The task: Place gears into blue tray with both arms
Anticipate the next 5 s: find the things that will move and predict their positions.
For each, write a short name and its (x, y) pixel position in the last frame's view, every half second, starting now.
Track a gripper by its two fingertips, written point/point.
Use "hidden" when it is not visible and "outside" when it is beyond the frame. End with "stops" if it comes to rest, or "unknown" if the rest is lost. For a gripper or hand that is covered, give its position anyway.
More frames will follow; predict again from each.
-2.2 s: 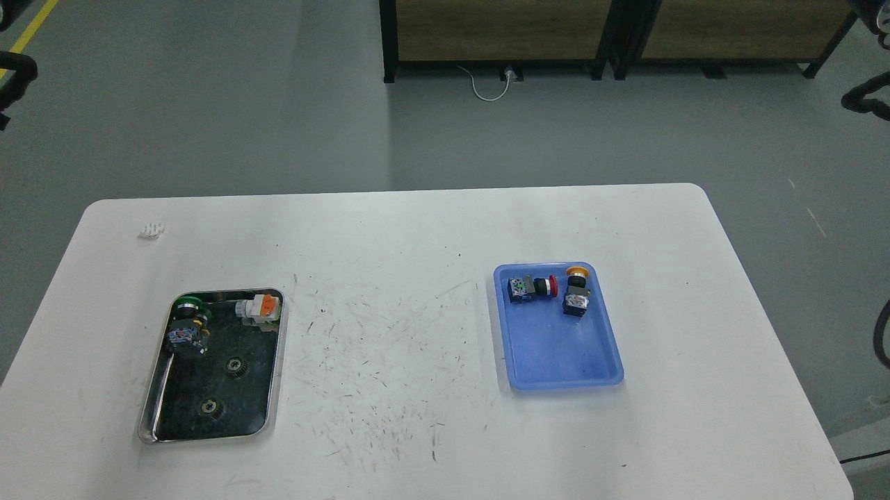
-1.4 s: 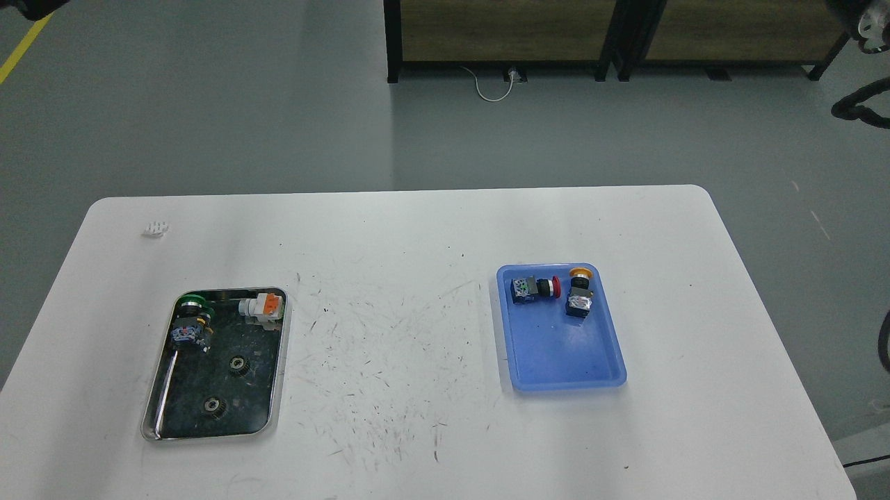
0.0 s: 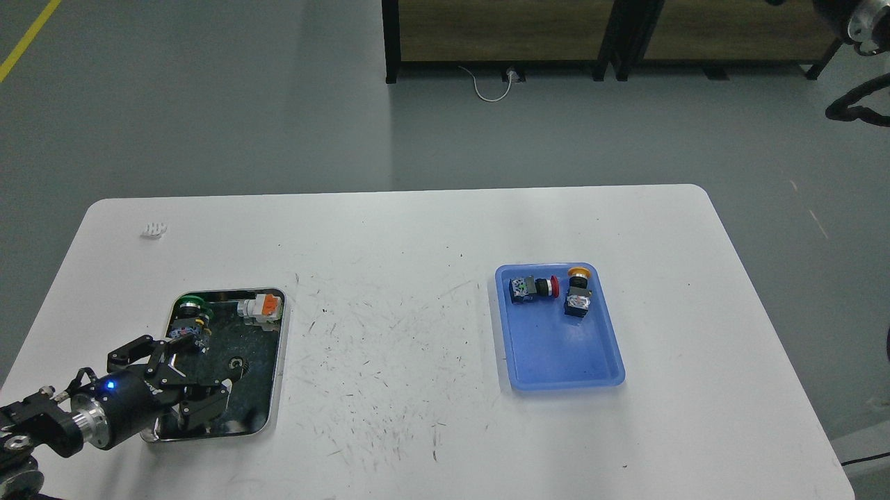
small black gear: hidden hidden (211, 410) (211, 409) (212, 406) (213, 403) (222, 361) (299, 346) (422, 374) (462, 380) (443, 371)
left gripper: (193, 337)/(235, 378) (188, 366)/(239, 402) (188, 380)/(236, 413) (195, 382)/(236, 409) (201, 385)/(232, 408) (206, 388)/(229, 406) (217, 346)/(239, 364) (298, 330)/(318, 349) (424, 357)/(437, 381) (464, 364)/(477, 387) (446, 356)/(458, 376)
right gripper: outside outside outside outside outside outside outside outside (777, 0)/(719, 0) (763, 0)/(704, 0) (761, 0)/(700, 1)

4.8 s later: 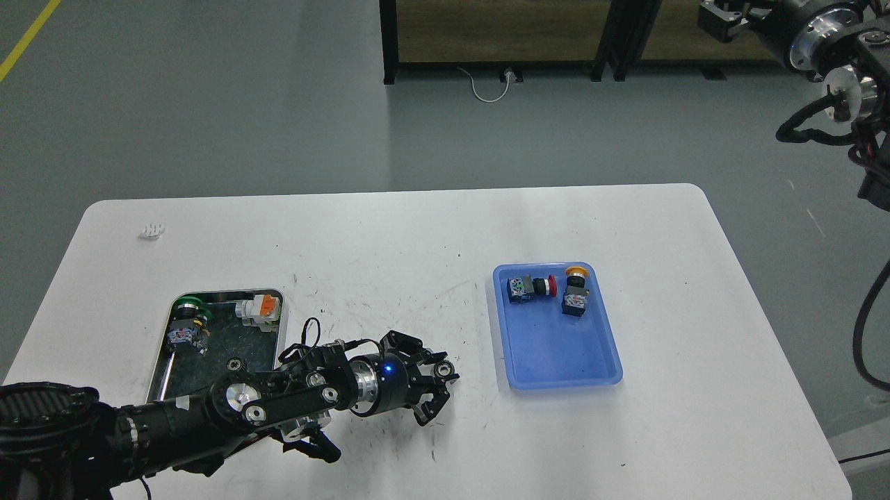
left gripper: (446, 356)/(459, 376) (445, 356)/(458, 376) (449, 349)/(462, 371) (447, 338)/(466, 369) (444, 327)/(471, 367) (411, 237)/(450, 276) (201, 155)/(254, 189) (17, 114)/(90, 146) (0, 96)/(21, 128) outside outside
right gripper: (761, 0)/(701, 1) (761, 0)/(699, 1) (761, 0)/(701, 6) (759, 0)/(700, 7) (758, 0)/(698, 8) (727, 2)/(661, 23) (571, 102)/(526, 141) (459, 214)/(435, 270) (436, 301)/(426, 362) (448, 340)/(442, 400) (441, 340)/(436, 398)

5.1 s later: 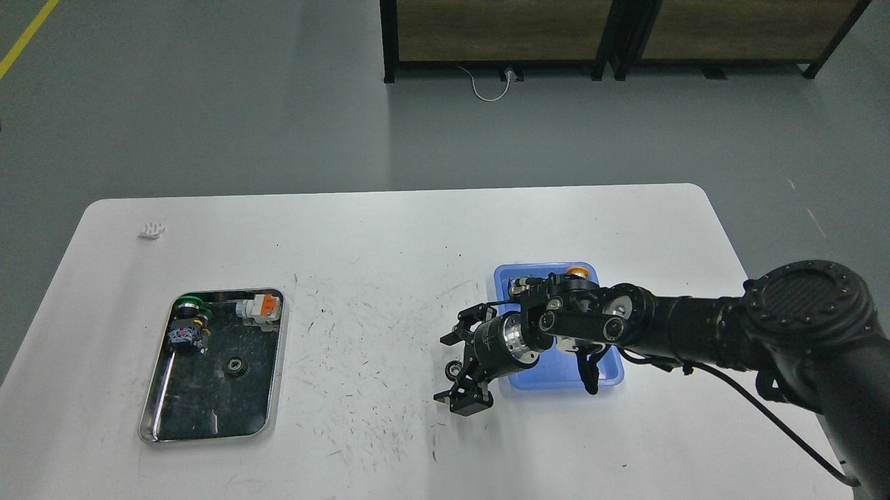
small black gear: (455, 371) (455, 371) (455, 371) (455, 371) (478, 352) (509, 326) (564, 344) (581, 358) stops
left gripper: outside outside outside outside outside outside outside outside outside (143, 207)/(188, 247) (186, 280)/(230, 318)
right gripper: (439, 339)/(434, 397) (439, 344)/(433, 394) (441, 349)/(436, 390) (442, 354)/(439, 386) (467, 336)/(463, 364) (500, 310)/(495, 333) (555, 325)/(549, 348) (562, 276)/(546, 310) (572, 154)/(538, 196) (632, 43)/(581, 79) (646, 41)/(595, 75)

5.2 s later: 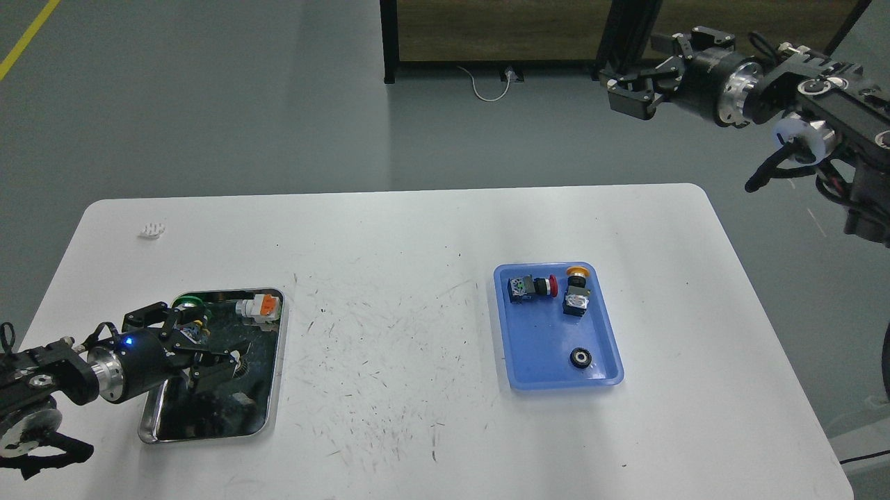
small black gear: (236, 368) (236, 368) (236, 368) (236, 368) (236, 367) (231, 354) (290, 340) (404, 354) (458, 373) (454, 376) (448, 374)
left gripper: (204, 311)/(248, 349) (216, 333)/(262, 367) (221, 344)/(266, 372) (225, 351)/(259, 372) (228, 354)/(252, 371) (224, 341)/(242, 358) (286, 327)/(301, 347) (403, 338)/(416, 362) (458, 357)/(471, 381) (449, 349)/(467, 382) (356, 266)/(389, 305)
right gripper: (652, 40)/(601, 74) (651, 46)/(599, 79) (651, 47)/(599, 81) (651, 47)/(599, 81) (651, 46)/(599, 81) (651, 46)/(599, 81) (658, 53)/(605, 88) (675, 60)/(621, 95) (685, 65)/(630, 99) (682, 71)/(627, 105) (622, 118)/(577, 156)

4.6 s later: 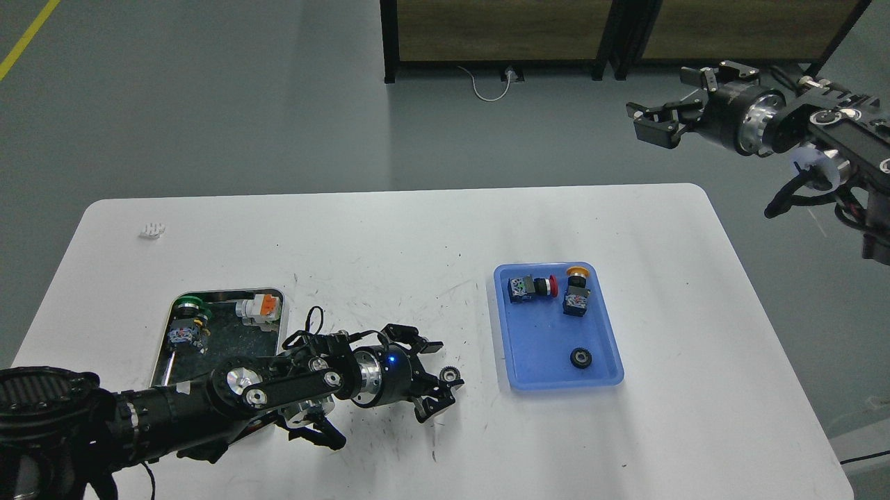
small black gear: (449, 376) (448, 374) (449, 374) (449, 374) (449, 374) (449, 374) (449, 372) (450, 368) (450, 364) (508, 325) (544, 332)
left gripper: (442, 344)/(463, 382) (321, 235)/(359, 274) (85, 181)/(142, 218) (32, 160)/(98, 194) (23, 155)/(91, 188) (16, 152)/(86, 185) stops
right gripper: (680, 72)/(626, 107) (598, 136)/(558, 176) (487, 259)/(468, 312) (451, 316)/(439, 373) (433, 333)/(423, 390) (438, 341)/(428, 395) (441, 347)/(433, 394) (443, 348)/(437, 385) (445, 350)/(440, 375) (505, 311)/(498, 334) (544, 310)/(537, 336)

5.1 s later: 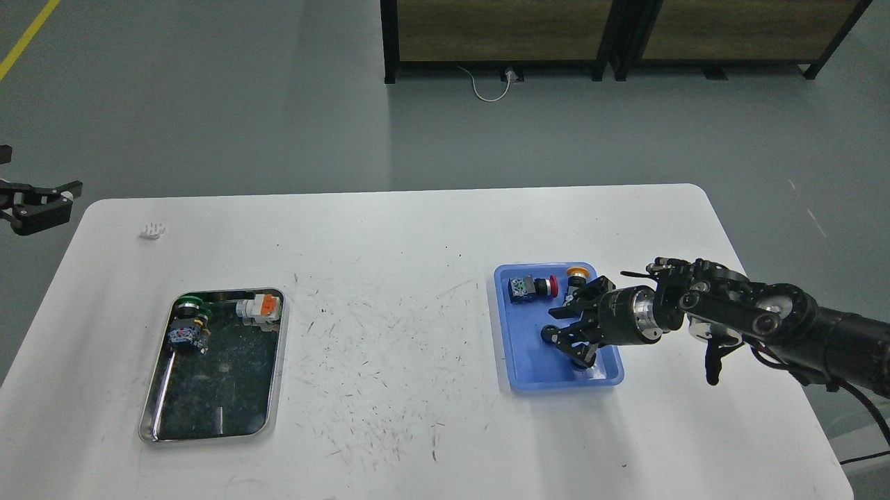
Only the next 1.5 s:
left gripper: (11, 150)/(81, 183) (0, 128)/(71, 161) (30, 28)/(82, 49) (90, 0)/(145, 0)
right gripper: (549, 311)/(542, 337) (548, 218)/(519, 259) (667, 66)/(615, 89) (800, 0)/(741, 0)

